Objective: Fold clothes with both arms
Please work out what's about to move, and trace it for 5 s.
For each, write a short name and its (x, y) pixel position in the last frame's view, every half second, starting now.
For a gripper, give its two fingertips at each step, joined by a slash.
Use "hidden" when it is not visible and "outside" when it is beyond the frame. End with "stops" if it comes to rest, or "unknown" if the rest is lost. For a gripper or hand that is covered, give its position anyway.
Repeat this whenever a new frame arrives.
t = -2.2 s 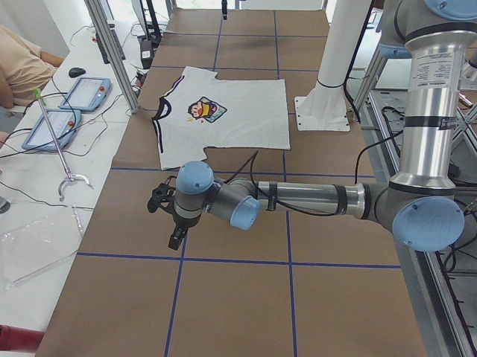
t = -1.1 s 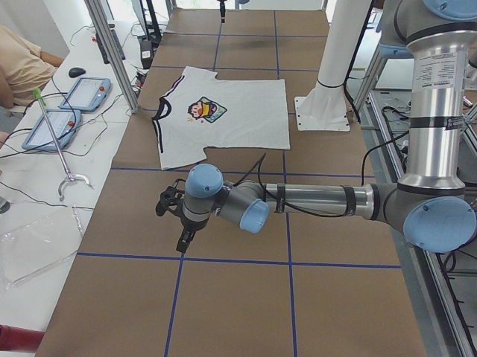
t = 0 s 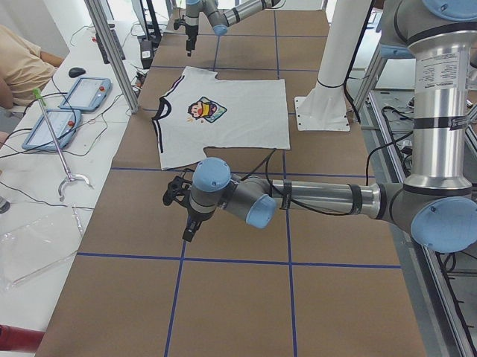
robot's left gripper: (190, 235)/(202, 212) (191, 235)/(203, 212) (191, 235)/(203, 212) (191, 235)/(203, 212) (192, 237)/(204, 214) (192, 237)/(204, 214) (192, 237)/(204, 214) (192, 237)/(204, 213) (192, 236)/(204, 213) (188, 226)/(197, 202) (177, 190)/(183, 169)
robot's right gripper: (191, 57)/(194, 51) (184, 65)/(191, 60) (185, 70)/(192, 66) (186, 71)/(191, 67) (185, 71)/(189, 68) (186, 69)/(186, 69) (187, 76)/(187, 76) (181, 89)/(181, 89) (180, 94)/(180, 94) (177, 94)/(180, 92) (184, 83)/(194, 80)

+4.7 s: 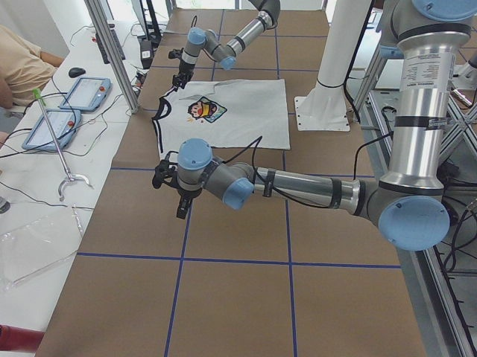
robot's left gripper: (183, 214)/(192, 191) (176, 184)/(180, 164) (175, 176)/(176, 159) (173, 174)/(173, 158) (170, 170)/(171, 155) (170, 169)/(171, 157) (170, 170)/(170, 162) (168, 168)/(168, 162) (166, 152)/(166, 152) (177, 127)/(177, 126) (178, 124)/(178, 123)
robot's right gripper: (177, 92)/(182, 90) (190, 78)/(200, 76) (199, 72)/(208, 70) (199, 71)/(208, 69) (200, 72)/(209, 70) (201, 73)/(210, 71) (202, 74)/(210, 71) (203, 76)/(211, 73) stops

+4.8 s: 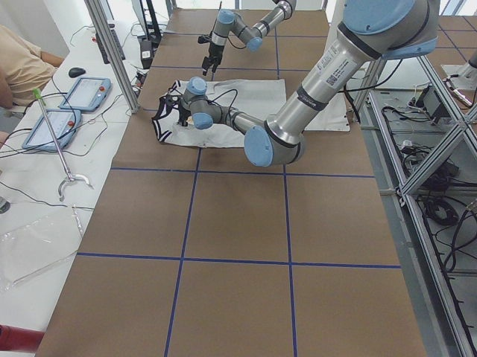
robot's left gripper: (180, 123)/(180, 122) (173, 124)/(173, 123) (173, 122)/(173, 115) (192, 121)/(192, 104) (202, 122)/(201, 105) (202, 123)/(202, 106) (202, 123)/(202, 106) (202, 124)/(202, 107) (202, 126)/(201, 109) (202, 128)/(202, 110) (214, 134)/(212, 116)
robot's right gripper: (205, 77)/(213, 74) (205, 77)/(214, 74) (206, 75)/(214, 72) (228, 76)/(235, 73) (257, 82)/(265, 77) (274, 86)/(282, 80) (277, 85)/(286, 80) (279, 84)/(287, 79) (281, 84)/(286, 81) (283, 82)/(283, 81) (286, 79)/(286, 79)

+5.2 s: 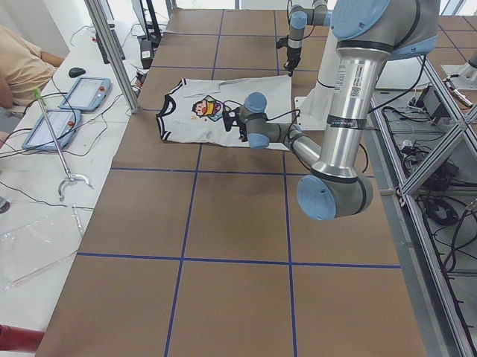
white printed T-shirt: (227, 112) (232, 110) (233, 109) (233, 109) (233, 109) (232, 108) (227, 107) (216, 108) (208, 109) (205, 109) (202, 110)
robot's left gripper: (236, 137)/(232, 120) (275, 147)/(268, 131) (291, 148)/(282, 135) (295, 149)/(288, 138) (295, 148)/(290, 141) (294, 138)/(294, 138) (280, 114)/(280, 113) (233, 109)/(233, 109) (198, 122)/(198, 121) (179, 129)/(179, 128) (174, 132)/(174, 132)
robot's right gripper: (290, 78)/(290, 77) (295, 74)/(295, 74) (295, 74)/(295, 74) (295, 74)/(295, 74) (295, 74)/(295, 73) (295, 73)/(295, 73) (279, 67)/(279, 67) (245, 66)/(246, 66) (214, 67)/(215, 67) (195, 71)/(195, 71) (191, 74)/(192, 74)

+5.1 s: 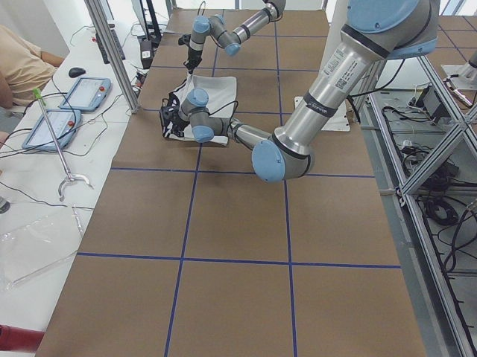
white printed T-shirt: (201, 110) (200, 110) (200, 110) (200, 110) (200, 110) (201, 110) (217, 104) (233, 99) (247, 95) (256, 94) (259, 94)
robot's left gripper: (173, 132)/(173, 132) (170, 134)/(170, 134) (170, 142)/(169, 136) (171, 146)/(169, 131) (171, 145)/(169, 130) (172, 146)/(169, 132) (172, 147)/(170, 132) (174, 141)/(172, 126) (199, 131)/(195, 115) (235, 127)/(229, 111) (256, 129)/(247, 115)
robot's right gripper: (191, 74)/(191, 74) (191, 76)/(191, 76) (186, 73)/(190, 72) (209, 70)/(220, 67) (227, 77)/(238, 74) (227, 84)/(237, 81) (232, 83)/(233, 83) (251, 75)/(252, 74) (296, 77)/(296, 76) (299, 74)/(304, 68) (274, 66)/(284, 61)

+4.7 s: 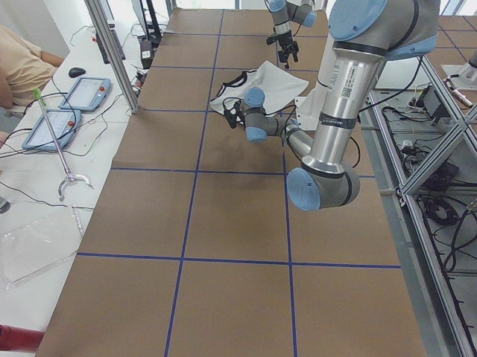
white printed T-shirt: (259, 94) (259, 94) (259, 94) (258, 94) (257, 94) (249, 98) (240, 102) (231, 106) (222, 109) (218, 110) (218, 110)
robot's left gripper: (244, 128)/(236, 113) (257, 129)/(248, 117) (255, 131)/(248, 121) (250, 129)/(249, 128) (248, 129)/(248, 129) (238, 127)/(238, 127) (207, 121)/(207, 120) (176, 118)/(176, 117) (170, 113)/(169, 109) (176, 117)/(174, 103) (178, 117)/(175, 103)
robot's right gripper: (290, 71)/(297, 64) (272, 65)/(282, 61) (271, 66)/(281, 62) (272, 67)/(281, 62) (271, 68)/(281, 63) (271, 69)/(281, 64) (269, 69)/(279, 65) (261, 70)/(271, 66) (254, 76)/(264, 73) (254, 85)/(264, 82) (255, 92)/(266, 89)

